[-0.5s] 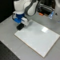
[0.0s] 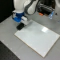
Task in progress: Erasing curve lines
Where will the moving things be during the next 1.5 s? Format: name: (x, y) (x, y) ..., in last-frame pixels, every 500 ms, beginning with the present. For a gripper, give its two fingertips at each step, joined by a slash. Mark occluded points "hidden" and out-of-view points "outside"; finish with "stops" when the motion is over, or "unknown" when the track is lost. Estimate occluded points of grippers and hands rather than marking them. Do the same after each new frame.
gripper: (20, 22)/(24, 25) (20, 19)/(24, 22) (20, 16)/(25, 19) (21, 13)/(27, 17)

